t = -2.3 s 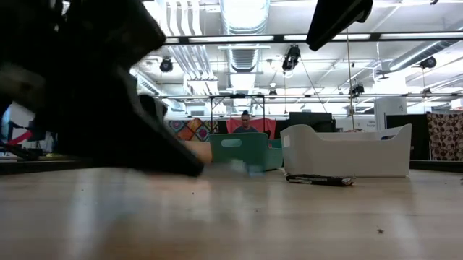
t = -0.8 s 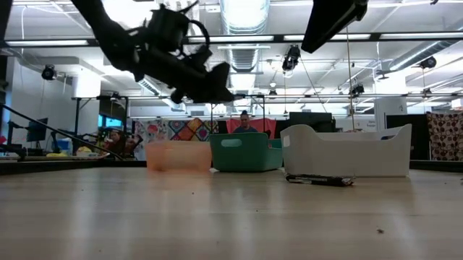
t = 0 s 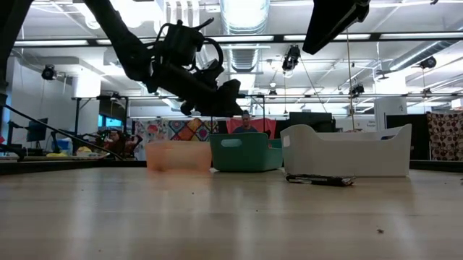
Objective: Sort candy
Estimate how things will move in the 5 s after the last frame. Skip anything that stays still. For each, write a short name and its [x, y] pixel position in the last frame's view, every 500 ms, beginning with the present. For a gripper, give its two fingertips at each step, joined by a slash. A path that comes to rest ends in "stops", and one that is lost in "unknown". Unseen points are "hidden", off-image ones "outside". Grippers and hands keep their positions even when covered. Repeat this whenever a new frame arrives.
robot's left gripper: [232, 114]/[240, 112] [238, 100]/[246, 97] [229, 69]/[231, 65] [187, 49]/[185, 40] [182, 38]/[180, 28] [182, 40]/[179, 31] [182, 40]/[179, 31] stops
robot's right gripper: [308, 53]/[312, 54] [326, 59]/[329, 62] [380, 63]/[379, 69] [452, 83]/[447, 86] outside outside outside outside outside outside outside

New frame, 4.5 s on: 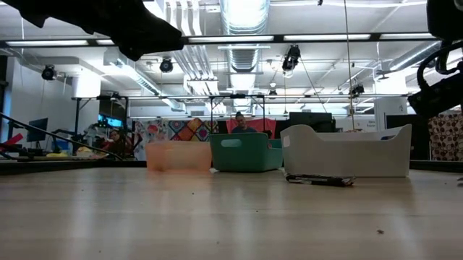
brown Hershey's chocolate bar: hidden hidden [420, 101] [381, 80] [350, 62] [350, 56] [351, 53] [338, 66] [262, 110] [185, 115] [182, 137]
robot's left gripper: [181, 45]/[180, 38] [181, 43]/[178, 35] [193, 38]/[184, 28] [236, 33]/[226, 27] [295, 36]/[284, 33] [304, 36]/[295, 32] [328, 39]/[321, 36] [324, 38]/[323, 38] [248, 99]/[247, 99] [179, 100]/[179, 100] [166, 121]/[166, 122]
robot's right gripper: outside outside [451, 111]/[451, 111] [371, 87]/[371, 87] [346, 63]/[346, 64] [350, 61]/[349, 61] [347, 56]/[347, 57] [348, 49]/[346, 65] [363, 29]/[360, 63] [356, 37]/[353, 63] [353, 39]/[349, 63]

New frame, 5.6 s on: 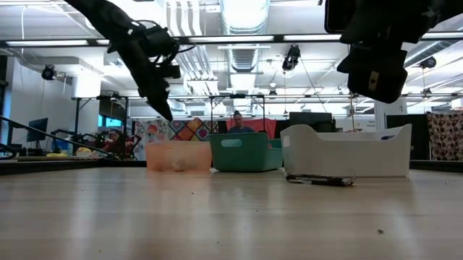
dark brown wrapped candy bar: [320, 180] [320, 180] [320, 180] [320, 180] [320, 180] [320, 180] [318, 180] [314, 178] [303, 151] [282, 99] [265, 90]
robot's left gripper: [168, 119]/[169, 120] [190, 94]/[190, 89] [182, 56]/[179, 47] [174, 33]/[168, 20] [175, 34]/[169, 21] [178, 41]/[172, 29] [181, 40]/[175, 28] [197, 60]/[192, 50] [209, 76]/[198, 69] [245, 92]/[232, 90] [243, 90]/[235, 89]
robot's right gripper: [344, 46]/[342, 68] [354, 75]/[356, 90] [373, 123]/[374, 127] [381, 127]/[377, 131] [345, 145]/[346, 145] [337, 162]/[341, 161] [329, 188]/[335, 183] [332, 188]/[333, 187] [318, 148]/[320, 151] [291, 94]/[293, 101] [277, 87]/[279, 94]

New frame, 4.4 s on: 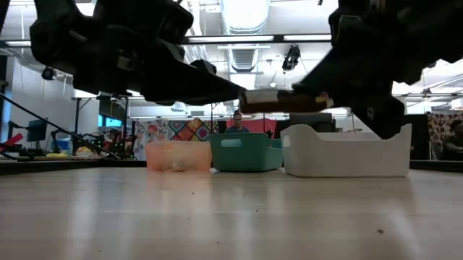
dark brown wrapped candy bar: [285, 101] [269, 91] [259, 93] [213, 100] [175, 116] [170, 126] [174, 147] [176, 163] stops
robot's left gripper: [241, 92]/[228, 89] [245, 89]/[234, 88] [239, 94]/[238, 94] [203, 95]/[203, 95] [159, 104]/[159, 104] [163, 122]/[163, 122] [168, 131]/[168, 131] [167, 131]/[168, 134] [165, 107]/[166, 105] [138, 68]/[134, 66] [121, 64]/[120, 64]
robot's right gripper: [296, 100]/[298, 107] [277, 86]/[279, 93] [274, 84]/[279, 98] [273, 46]/[280, 78] [272, 35]/[279, 59] [272, 37]/[279, 61] [273, 38]/[280, 62] [273, 39]/[280, 62] [274, 36]/[277, 51] [254, 41]/[253, 52] [291, 34]/[288, 42]

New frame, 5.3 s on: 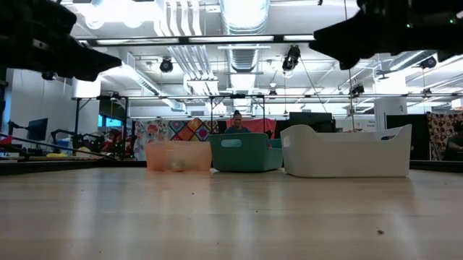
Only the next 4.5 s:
robot's left gripper: [119, 63]/[119, 63] [111, 61]/[111, 61] [120, 70]/[120, 70] [120, 70]/[120, 70] [120, 71]/[120, 71] [120, 71]/[120, 71] [121, 73]/[121, 73] stops
robot's right gripper: [310, 36]/[306, 44] [346, 43]/[340, 50] [365, 38]/[356, 44] [367, 54]/[358, 57] [367, 70]/[360, 83] [385, 57]/[369, 64] [400, 56]/[379, 58] [400, 54]/[379, 60] stops

